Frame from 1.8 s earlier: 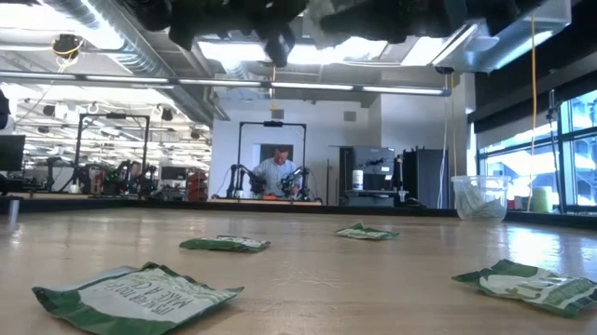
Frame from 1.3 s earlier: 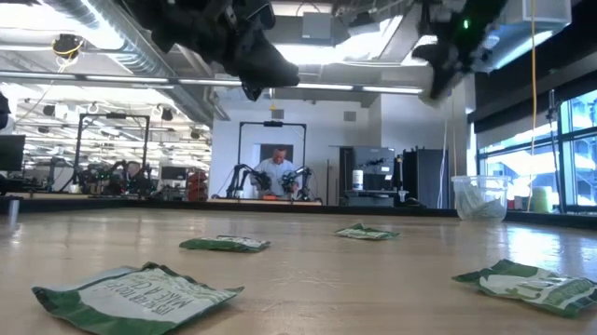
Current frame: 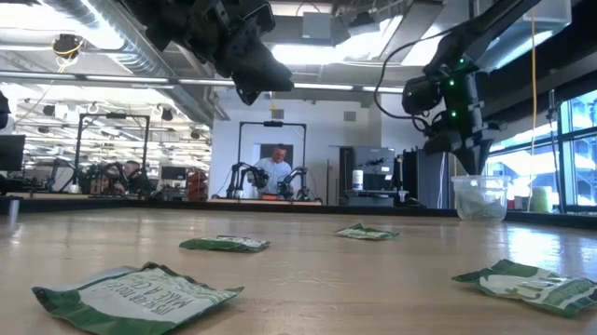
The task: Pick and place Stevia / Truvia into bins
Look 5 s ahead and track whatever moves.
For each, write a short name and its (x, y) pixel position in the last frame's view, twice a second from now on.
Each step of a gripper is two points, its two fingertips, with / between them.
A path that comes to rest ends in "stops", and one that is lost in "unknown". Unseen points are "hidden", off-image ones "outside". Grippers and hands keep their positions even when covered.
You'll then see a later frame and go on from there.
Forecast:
green and white sweetener packet: (366, 233) (366, 233) (366, 233) (366, 232) (359, 231) (352, 197) (357, 112) (361, 85) (363, 73) (366, 64) (368, 55)
robot's left gripper: (292, 86)/(289, 77) (312, 118)/(309, 110) (356, 190)/(353, 187) (363, 228)/(362, 227) (356, 242)/(356, 242) (357, 166)/(357, 166) (354, 88)/(354, 88) (360, 69)/(360, 69) (360, 62)/(360, 62) (367, 42)/(367, 42) (367, 41)/(367, 41)
robot's right gripper: (474, 177)/(477, 175) (454, 125)/(462, 124) (434, 80)/(440, 84) (434, 81)/(439, 84) (434, 81)/(440, 84) (420, 69)/(422, 73) (395, 61)/(393, 67) (389, 55)/(387, 62) (386, 57)/(383, 71) (379, 43)/(379, 61) (378, 45)/(378, 53)

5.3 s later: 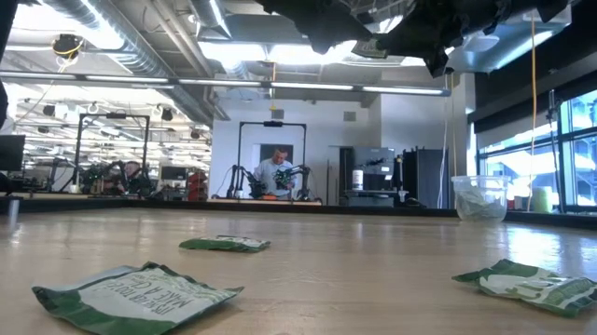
green and white sweetener packet: (369, 49) (385, 61) (400, 73) (470, 135) (474, 183) (479, 191) stops
green and white sweetener packet: (226, 244) (226, 244) (226, 244) (226, 244) (226, 244) (226, 244) (226, 244) (226, 244) (224, 244) (229, 221) (268, 154)
robot's left gripper: (368, 35)/(368, 35) (366, 39)/(367, 41) (323, 51)/(326, 51) (303, 73)/(304, 69) (288, 85)/(289, 81) (286, 87)/(287, 83) (282, 91)/(275, 83) (249, 212)/(239, 212) (231, 243)/(223, 245) (215, 247)/(215, 247) (283, 143)/(283, 143)
robot's right gripper: (378, 47)/(378, 51) (378, 50)/(378, 50) (408, 77)/(408, 78) (478, 130)/(478, 130) (476, 180)/(476, 180) (479, 176)/(485, 173) (452, 116)/(461, 116) (417, 65)/(421, 71) (417, 50)/(420, 56) stops

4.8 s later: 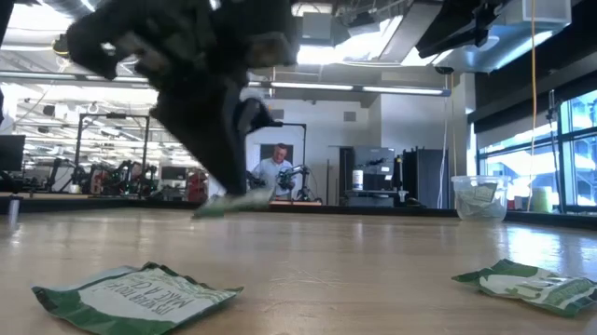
green and white sweetener packet: (232, 204) (322, 78) (332, 41) (339, 31) (352, 31) (375, 45) (445, 123) (462, 169) (470, 180) (478, 191) (481, 195)
robot's left gripper: (238, 196)/(238, 196) (315, 69)/(315, 69) (324, 33)/(324, 33) (333, 16)/(333, 16) (339, 10)/(339, 10) (331, 22)/(338, 24) (311, 79)/(313, 73) (308, 83)/(310, 78) (308, 83)/(310, 78) (308, 83)/(310, 77) (276, 99)/(276, 94)
robot's right gripper: (418, 50)/(421, 56) (394, 40)/(393, 45) (361, 41)/(362, 44) (350, 17)/(351, 24) (351, 21)/(351, 22) (379, 40)/(379, 40) (450, 120)/(450, 120) (462, 159)/(462, 159) (466, 171)/(467, 171) (469, 170)/(474, 167) (449, 133)/(455, 133)

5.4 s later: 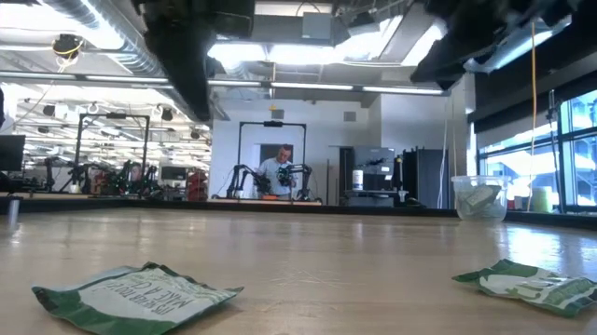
green and white sweetener packet: (531, 287) (531, 287) (531, 287) (498, 275) (458, 160) (434, 75) (474, 117) (474, 153) (474, 173) (480, 195) (480, 196)
robot's left gripper: (206, 119)/(205, 115) (188, 125)/(186, 121) (187, 125)/(186, 121) (187, 125)/(186, 121) (187, 125)/(185, 121) (175, 121)/(172, 117) (176, 121)/(174, 117) (176, 121)/(173, 117) (176, 121)/(173, 117) (148, 121)/(144, 116) (32, 148)/(25, 146)
robot's right gripper: (421, 69)/(414, 80) (479, 91)/(446, 103) (533, 239)/(478, 232) (525, 279)/(494, 271) (518, 205)/(517, 205) (437, 67)/(437, 67) (475, 114)/(475, 114) (483, 151)/(483, 151) (474, 165)/(476, 164) (470, 154)/(474, 151) (401, 91)/(405, 93)

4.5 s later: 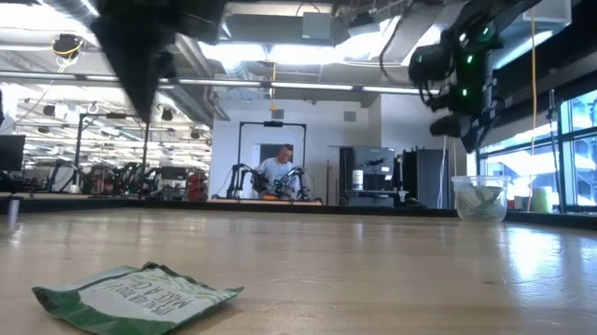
robot's left gripper: (148, 121)/(144, 116) (32, 148)/(25, 146) outside outside outside (105, 140)/(103, 140) outside outside outside outside outside
robot's right gripper: (470, 154)/(474, 151) (401, 91)/(405, 93) (392, 70)/(394, 73) (392, 70)/(395, 73) (392, 70)/(395, 74) (392, 65)/(392, 69) (427, 11)/(413, 21) outside outside outside outside

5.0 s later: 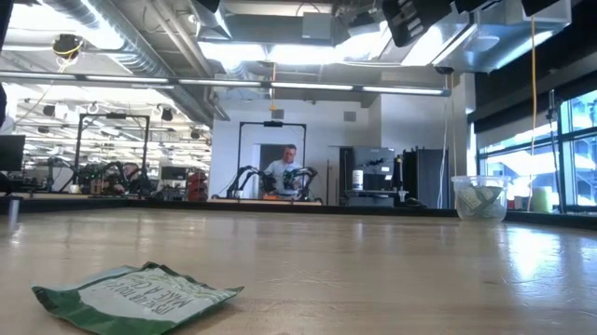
green and white sweetener packet: hidden hidden (399, 96) (449, 125) (475, 163) (480, 177) (482, 186) stops
robot's left gripper: outside outside (302, 69)/(295, 60) (226, 96)/(218, 84) (214, 90)/(204, 77) (155, 91)/(140, 76) outside outside outside outside (114, 139)/(114, 139)
robot's right gripper: outside outside (402, 89)/(402, 89) (461, 125)/(461, 125) (483, 161)/(483, 161) (485, 179)/(487, 178) (482, 179)/(490, 175) (483, 179)/(491, 175) (483, 179)/(491, 175) (470, 163)/(478, 160) (451, 119)/(458, 120)

